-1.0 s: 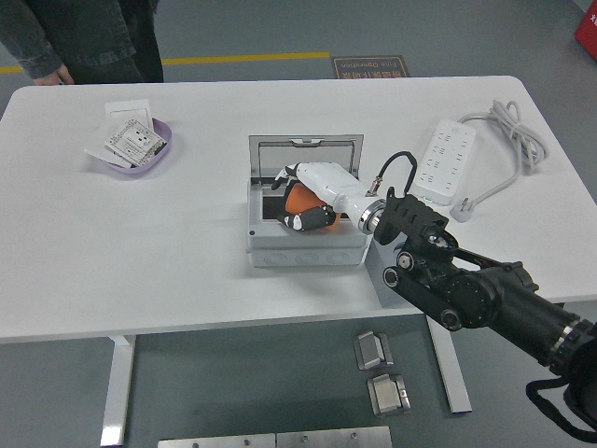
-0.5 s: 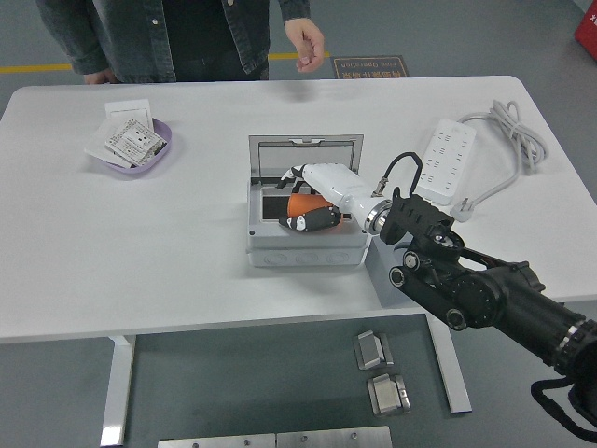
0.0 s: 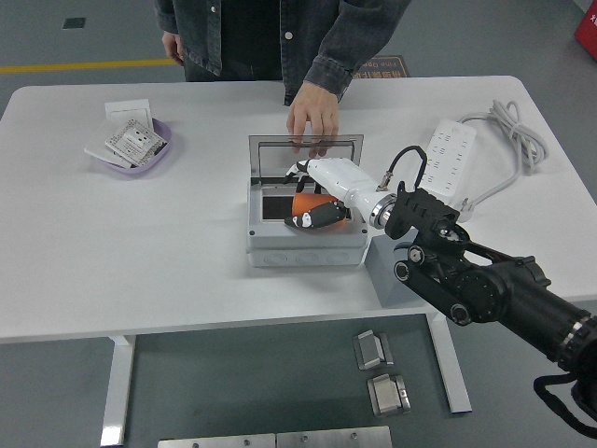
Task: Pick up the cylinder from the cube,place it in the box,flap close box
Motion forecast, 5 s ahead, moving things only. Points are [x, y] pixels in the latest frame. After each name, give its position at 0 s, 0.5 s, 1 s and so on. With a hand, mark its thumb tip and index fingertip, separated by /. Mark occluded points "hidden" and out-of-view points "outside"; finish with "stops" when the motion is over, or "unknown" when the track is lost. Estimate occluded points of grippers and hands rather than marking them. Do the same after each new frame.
transparent box lid: [305, 159] [305, 159] [305, 159] [305, 159] [305, 159] [305, 159] [305, 159] [305, 165] [306, 179] [307, 196] [307, 203]
white and black robot hand: [285, 220]/[284, 182] [288, 220]/[288, 183] [298, 214]/[298, 175] [299, 182]/[303, 139] [296, 147]/[303, 103] [304, 160]/[312, 121] [299, 173]/[305, 131] [295, 190]/[299, 144] [293, 213]/[294, 166] [300, 224]/[301, 177] [340, 210]/[347, 165]
human hand on the left: [181, 59]/[182, 65] [182, 66]/[181, 73] [185, 40]/[185, 49] [187, 10]/[189, 22] outside outside outside [160, 25]/[152, 31] outside outside outside
human hand on the right: [290, 132]/[296, 152] [292, 137]/[298, 162] [292, 137]/[299, 169] [292, 133]/[299, 173] [292, 130]/[299, 173] [293, 130]/[299, 173] [293, 130]/[299, 173] [291, 131]/[299, 172] [288, 130]/[295, 154] [274, 120]/[289, 133] [142, 97]/[157, 108]

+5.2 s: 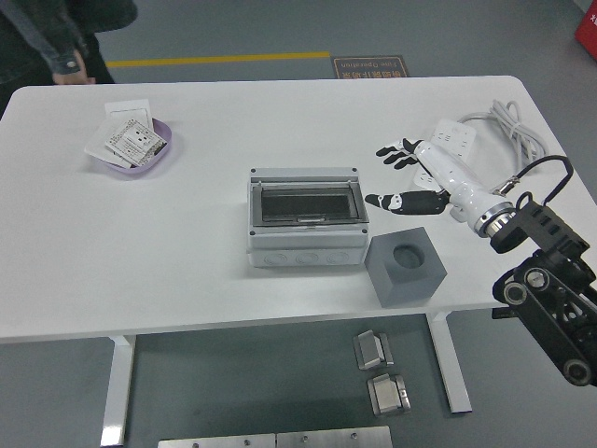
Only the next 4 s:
white and black robot hand: [365, 198]/[377, 154] [409, 162]/[428, 124] [431, 165]/[428, 147] [459, 154]/[419, 157] [471, 147]/[427, 152] [473, 143]/[429, 149] [478, 134]/[431, 142] stops

